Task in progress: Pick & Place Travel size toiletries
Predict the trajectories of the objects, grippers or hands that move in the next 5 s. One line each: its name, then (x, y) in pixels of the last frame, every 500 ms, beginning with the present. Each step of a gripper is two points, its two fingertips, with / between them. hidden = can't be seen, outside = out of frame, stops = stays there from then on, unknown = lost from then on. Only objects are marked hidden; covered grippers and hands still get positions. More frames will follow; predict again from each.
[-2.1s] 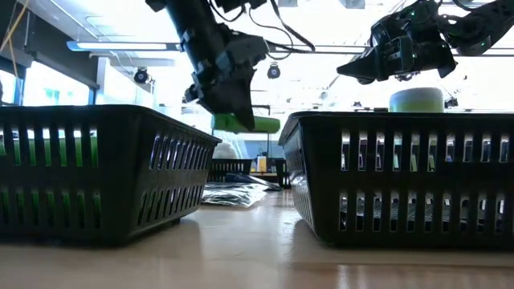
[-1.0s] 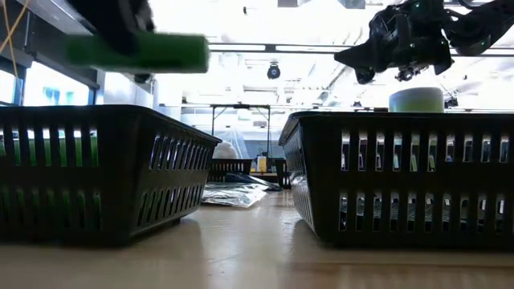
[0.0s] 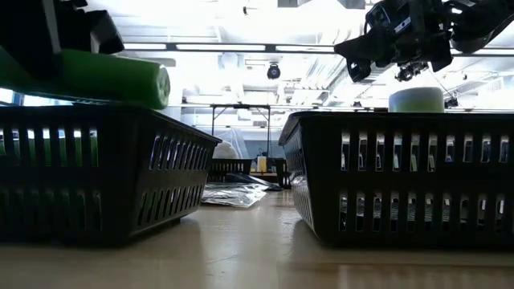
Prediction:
green bottle: (68, 76) (68, 148) (68, 191) stops
robot's left gripper: (95, 93)/(67, 66) (103, 93)/(76, 65) (116, 100)/(91, 71) (189, 104)/(190, 99) (249, 96)/(250, 95) (261, 112)/(262, 111) (274, 111)/(274, 111) (267, 113)/(267, 112) (215, 66)/(215, 65) (177, 55)/(176, 55) (166, 53)/(165, 53)
robot's right gripper: (334, 48)/(334, 48) (334, 48)/(334, 48) (335, 48)/(335, 48) (335, 48)/(335, 48) (335, 49)/(335, 49) (335, 49)/(335, 49) (335, 49)/(335, 49) (333, 53)/(332, 53) (329, 59)/(328, 59) stops

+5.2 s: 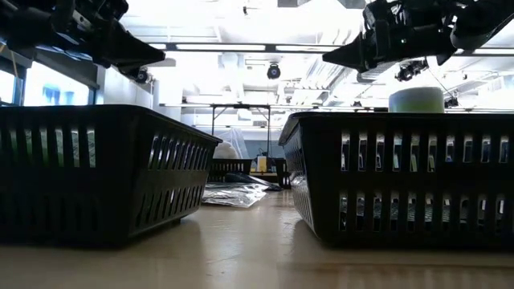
round compact in clear plastic bag: (234, 188) (234, 188) (234, 188) (234, 188) (234, 188) (234, 188) (234, 188) (234, 188) (234, 188) (237, 187) (251, 185)
robot's left gripper: (165, 54)/(165, 54) (165, 55)/(165, 54) (170, 59)/(169, 59) (169, 60)/(169, 59) (170, 70)/(170, 70) (168, 131)/(168, 130) (186, 156)/(187, 156) (206, 167)/(206, 167) (204, 177)/(205, 177) (197, 179)/(198, 179) (208, 192)/(208, 192)
robot's right gripper: (322, 58)/(322, 58) (315, 53)/(315, 53) (282, 84)/(282, 84) (264, 92)/(264, 92) (271, 109)/(271, 109) (260, 98)/(259, 98) (260, 121)/(260, 121) (274, 125)/(274, 125) (280, 136)/(280, 136) (279, 135)/(279, 135) (278, 146)/(278, 146)

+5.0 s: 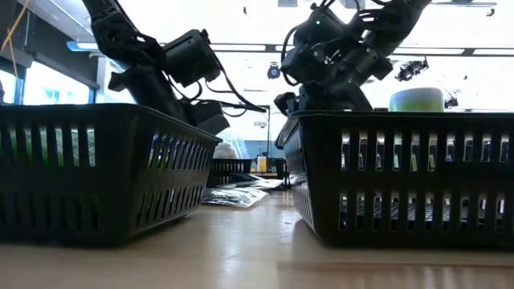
round compact in clear plastic bag: (251, 185) (251, 185) (250, 185) (246, 184) (246, 182) (246, 181) (246, 181) (241, 179) (242, 169) (243, 127) (248, 103)
robot's left gripper: (207, 192)/(207, 192) (203, 196)/(203, 196) (201, 198)/(201, 198) (202, 198)/(202, 198) (206, 195)/(206, 195) (208, 192)/(212, 191) (210, 189)/(220, 185) (236, 152)/(241, 149) (234, 102)/(237, 96) (206, 101)/(206, 96) (182, 107)/(180, 102)
robot's right gripper: (277, 145)/(277, 144) (288, 176)/(278, 168) (271, 191)/(261, 176) (266, 186)/(263, 182) (265, 182)/(265, 182) (265, 182)/(265, 182) (264, 182)/(264, 182) (264, 178)/(264, 178) (262, 155)/(262, 155) (267, 110)/(267, 110) (270, 86)/(270, 86)

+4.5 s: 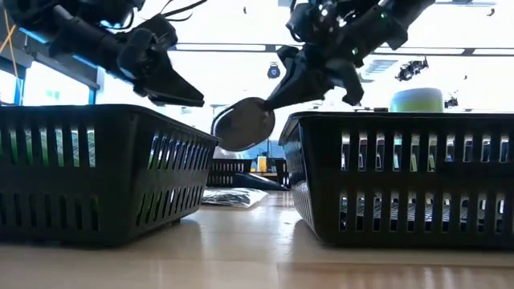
round compact in clear plastic bag: (243, 124) (248, 101) (283, 87) (337, 77) (390, 68) (397, 118) (404, 168) (410, 185) stops
robot's left gripper: (204, 101)/(203, 96) (181, 108)/(179, 103) stops
robot's right gripper: (267, 107)/(267, 107) (271, 86)/(271, 86) (297, 50)/(297, 50) (355, 23)/(355, 24) (404, 36)/(403, 37) (418, 36)/(418, 37) (430, 19)/(397, 55) (356, 29)/(341, 50) (286, 68)/(285, 70) (273, 74)/(274, 74) (274, 77)/(274, 77)

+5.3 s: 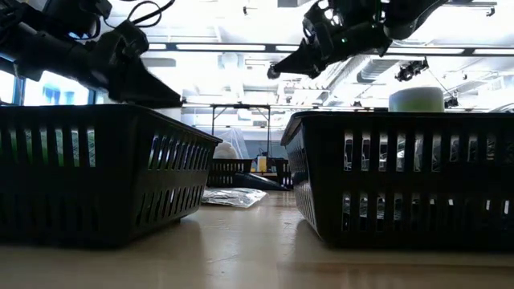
robot's left gripper: (183, 101)/(181, 94) (186, 92)/(187, 86) (186, 92)/(187, 86) (186, 92)/(187, 86) (188, 86)/(190, 77) (189, 95)/(193, 87) (208, 115)/(215, 113) (209, 139)/(218, 138) (215, 153)/(223, 150) (219, 155)/(219, 155) (213, 161)/(213, 161)
robot's right gripper: (274, 69)/(274, 69) (277, 68)/(277, 68) (280, 74)/(280, 74) (281, 73)/(281, 73) (281, 77)/(281, 77) (298, 62)/(298, 62) (315, 56)/(315, 56) (316, 58)/(316, 58) (316, 59)/(316, 59) stops

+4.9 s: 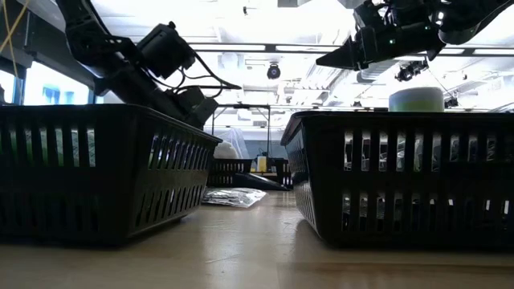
robot's left gripper: (213, 161)/(213, 161) (224, 168)/(224, 168) (225, 170)/(225, 170) (222, 169)/(222, 169) (222, 168)/(222, 168) (229, 174)/(229, 174) (238, 165)/(238, 165) (244, 154)/(244, 154) (246, 148)/(246, 148) stops
robot's right gripper: (316, 62)/(316, 62) (316, 62)/(316, 62) (316, 63)/(316, 63) (316, 63)/(316, 63) (316, 63)/(316, 63) (316, 64)/(316, 64) (317, 64)/(317, 64) (320, 91)/(320, 91) (311, 118)/(311, 118) (307, 135)/(307, 135) (310, 148)/(310, 148)

